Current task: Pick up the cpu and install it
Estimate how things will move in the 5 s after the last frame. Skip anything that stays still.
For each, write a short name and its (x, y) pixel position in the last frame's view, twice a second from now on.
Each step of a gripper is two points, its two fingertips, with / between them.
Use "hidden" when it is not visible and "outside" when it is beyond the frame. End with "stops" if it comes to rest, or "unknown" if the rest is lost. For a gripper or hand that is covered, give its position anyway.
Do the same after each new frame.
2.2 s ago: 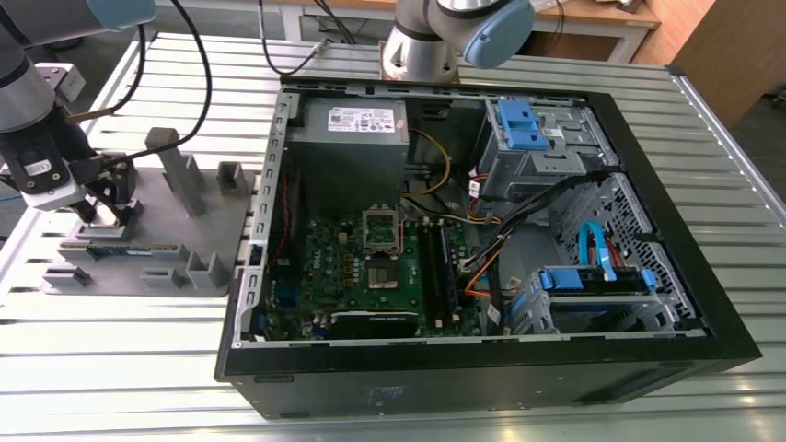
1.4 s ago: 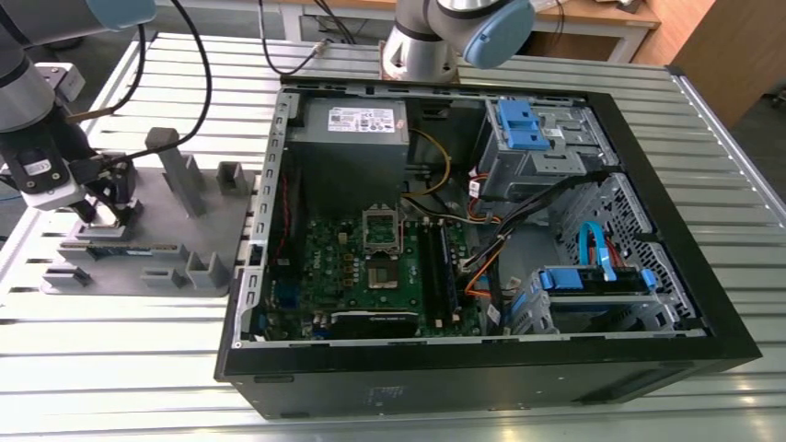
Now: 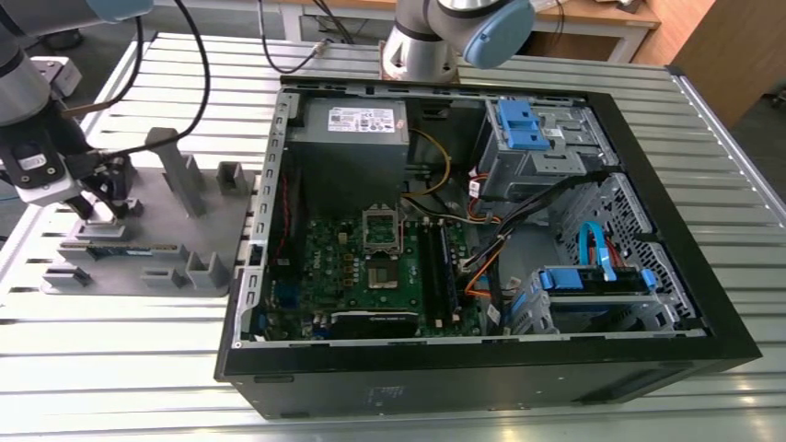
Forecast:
square silver CPU: (103, 212) (100, 210) (98, 207) (95, 204) (92, 201) (89, 198) (87, 196) (85, 194) (85, 194) (83, 192) (79, 188)
gripper: (130, 221)/(100, 222) (128, 219)/(99, 220) (126, 217)/(96, 217) (123, 214)/(94, 215) (121, 210)/(90, 211) (118, 207)/(88, 208) (115, 204)/(85, 205) (114, 203)/(83, 204) (114, 203)/(83, 204) (113, 201)/(82, 202) (110, 198)/(78, 199)

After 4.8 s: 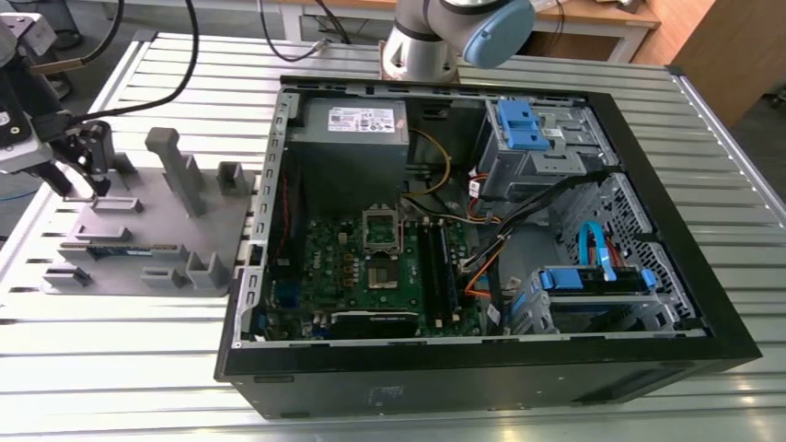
square silver CPU: (81, 190) (77, 186) (74, 183) (72, 179) (69, 176) (66, 173) (65, 171) (64, 169) stops
gripper: (111, 199)/(80, 200) (108, 195)/(76, 196) (106, 192)/(73, 193) (103, 189)/(71, 190) (100, 186)/(68, 187) (98, 183)/(65, 184) (96, 180)/(63, 181) stops

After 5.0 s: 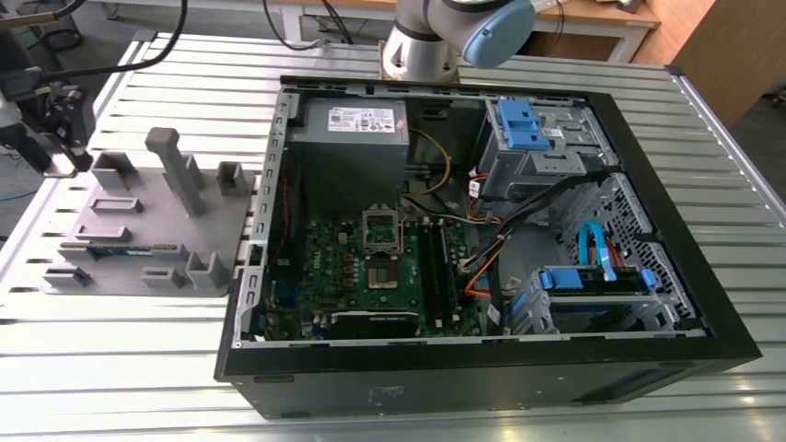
square silver CPU: (60, 166) (58, 163) (56, 161) (54, 159) (53, 157) (52, 155) stops
gripper: (93, 176)/(59, 177) (91, 174)/(58, 175) (89, 171)/(55, 172) (87, 169)/(53, 170) (86, 167)/(51, 168) (85, 166)/(50, 167) (84, 165)/(49, 166) stops

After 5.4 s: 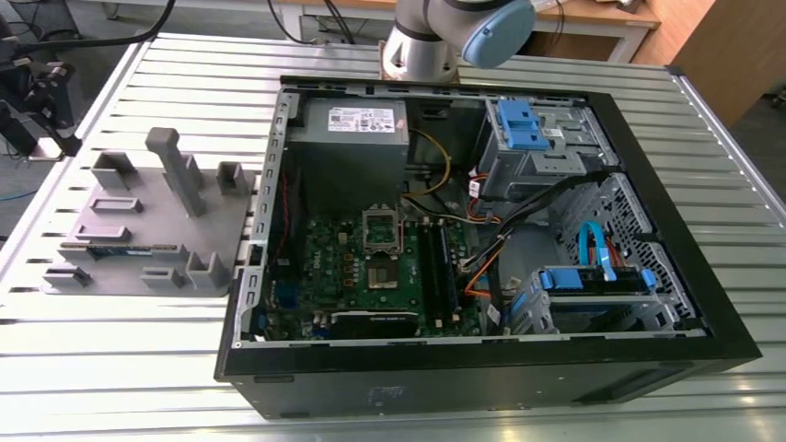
square silver CPU: (47, 150) (46, 149) (44, 147) (43, 146) (42, 145) (41, 144) (40, 142) (39, 141) (38, 139) (35, 136) (32, 133)
gripper: (81, 160)/(46, 161) (80, 160)/(45, 161) (80, 159)/(44, 160) (79, 158)/(43, 159) (78, 157)/(42, 158) (77, 155)/(41, 156) (76, 154)/(40, 155) (75, 154)/(39, 154) (74, 152)/(38, 152) (71, 148)/(35, 149) (68, 144)/(31, 145)

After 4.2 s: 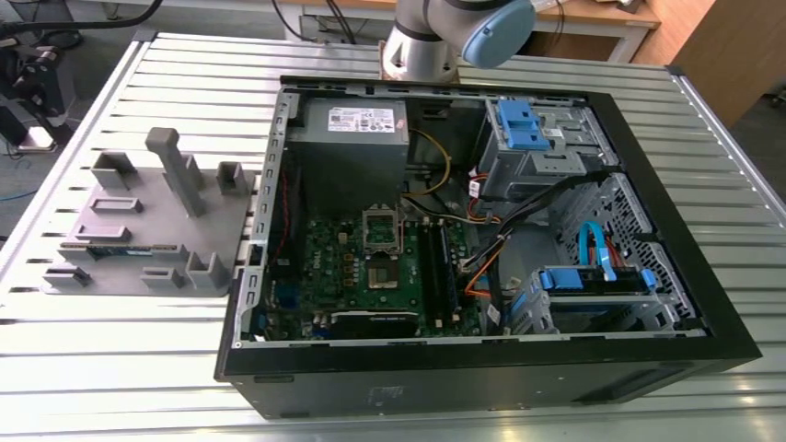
square silver CPU: (37, 138) (34, 134) (31, 131) (28, 127) (26, 123) (23, 120) stops
gripper: (73, 150)/(37, 151) (70, 147)/(33, 147) (65, 141)/(28, 141) (60, 135)/(22, 135) (58, 131)/(19, 132) (57, 130)/(19, 131) (58, 130)/(20, 131) stops

